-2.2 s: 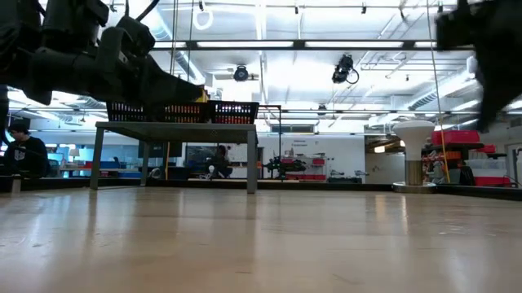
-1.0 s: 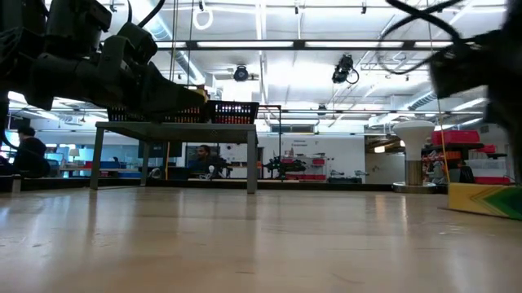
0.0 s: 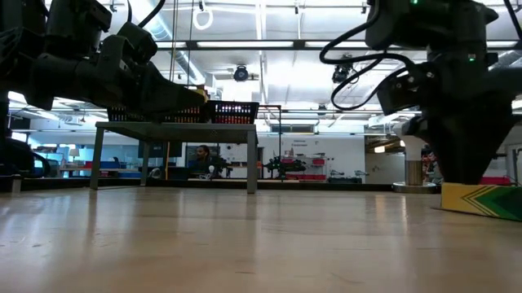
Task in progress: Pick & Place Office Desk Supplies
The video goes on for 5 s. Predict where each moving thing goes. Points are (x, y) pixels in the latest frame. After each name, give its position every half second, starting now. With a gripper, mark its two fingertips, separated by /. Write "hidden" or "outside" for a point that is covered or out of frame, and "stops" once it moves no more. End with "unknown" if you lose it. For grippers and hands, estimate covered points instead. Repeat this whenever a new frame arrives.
yellow and green Crayola crayon box: (501, 201) (501, 201) (490, 199) (448, 179) (393, 152) (365, 153) (360, 160) (363, 161) (365, 161) (371, 161) (375, 161)
robot's left gripper: (203, 100)/(203, 100) (202, 97)/(201, 97) (202, 98)/(201, 97) (201, 103)/(200, 102) (201, 108)/(201, 108) (201, 110)/(201, 109) (200, 117)/(200, 117) stops
robot's right gripper: (472, 187)/(455, 187) (474, 186)/(458, 187) (484, 201)/(468, 202) (420, 155)/(420, 155) (393, 131)/(393, 131) (352, 123)/(352, 123) (360, 128)/(360, 128) (364, 138)/(362, 129) (363, 149)/(358, 123) (365, 141)/(358, 117) (364, 127)/(360, 101)

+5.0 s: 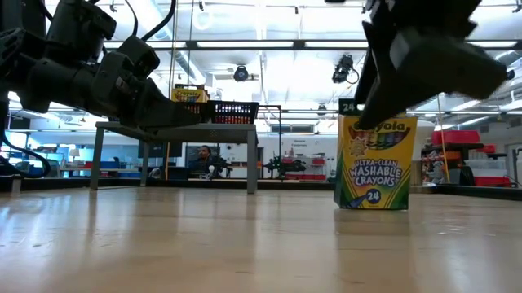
yellow and green Crayola crayon box: (375, 161) (396, 173) (396, 199) (396, 199) (377, 187) (301, 158) (184, 144) (175, 144) (174, 139) (171, 132) (167, 126)
robot's left gripper: (199, 119)/(199, 119) (199, 120)/(199, 120) (198, 120)/(198, 120) (198, 121)/(198, 120) (196, 112)/(195, 112) (173, 104)/(173, 103) (161, 107)/(161, 107) (157, 86)/(152, 82) (153, 121)/(133, 118) (163, 129)/(139, 126) (167, 121)/(151, 109)
robot's right gripper: (364, 127)/(360, 101) (374, 134)/(366, 112) (398, 137)/(391, 127) (415, 201)/(402, 170) (392, 169)/(392, 167) (312, 113)/(312, 113) (204, 102)/(204, 103) (194, 107)/(194, 107) (186, 102)/(186, 102) (181, 98)/(181, 98) (175, 92)/(175, 92)

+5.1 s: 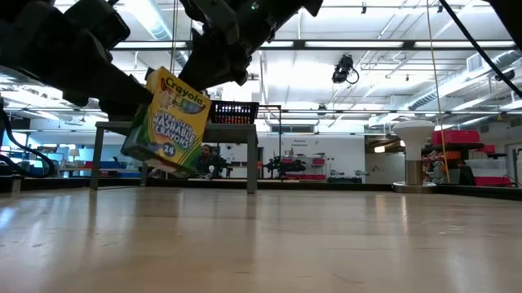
yellow and green Crayola crayon box: (166, 125) (158, 127) (153, 123) (158, 92) (164, 62) (172, 33) (179, 23) (179, 37) (179, 46) (180, 46) (174, 49)
robot's left gripper: (170, 115)/(155, 101) (157, 125)/(138, 111) (159, 118)/(146, 111) (157, 106)/(152, 105) (169, 75)/(165, 72) (182, 19)/(176, 11) outside (165, 7)/outside (193, 40)/(181, 21) (194, 38)/(189, 31) (179, 28)/(176, 26)
robot's right gripper: (175, 93)/(175, 93) (177, 94)/(177, 94) (173, 91)/(174, 91) (171, 81)/(173, 83) (236, 113)/(241, 117) (204, 44)/(214, 70) (195, 36)/(201, 52) (200, 65)/(202, 69) (202, 71)/(204, 75) (201, 69)/(203, 73) (236, 95)/(243, 100)

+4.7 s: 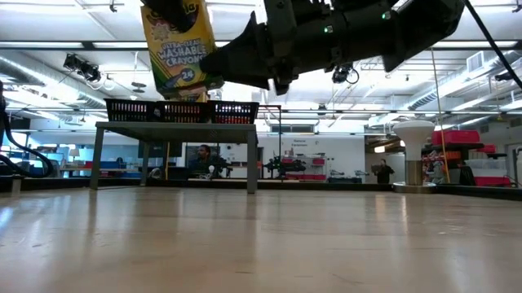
yellow and green Crayola crayon box: (180, 46) (170, 51) (178, 71) (184, 85) (186, 92) (189, 99) stops
robot's left gripper: (190, 32)/(187, 29) (178, 43)/(176, 42) (184, 65)/(183, 65) (190, 79)/(189, 79) (193, 81)/(189, 81) (196, 77)/(191, 80) (201, 40)/(200, 39) (218, 55)/(218, 55) (187, 52)/(186, 52) (158, 59)/(158, 58) (153, 81)/(153, 80)
robot's right gripper: (202, 66)/(207, 72) (258, 119)/(261, 121) (266, 125)/(266, 126) (267, 127)/(267, 127) (267, 127)/(267, 127) (267, 127)/(267, 127) (282, 111)/(282, 111) (332, 116)/(332, 116) (374, 119)/(374, 119) (388, 109)/(388, 109) (391, 111)/(391, 111)

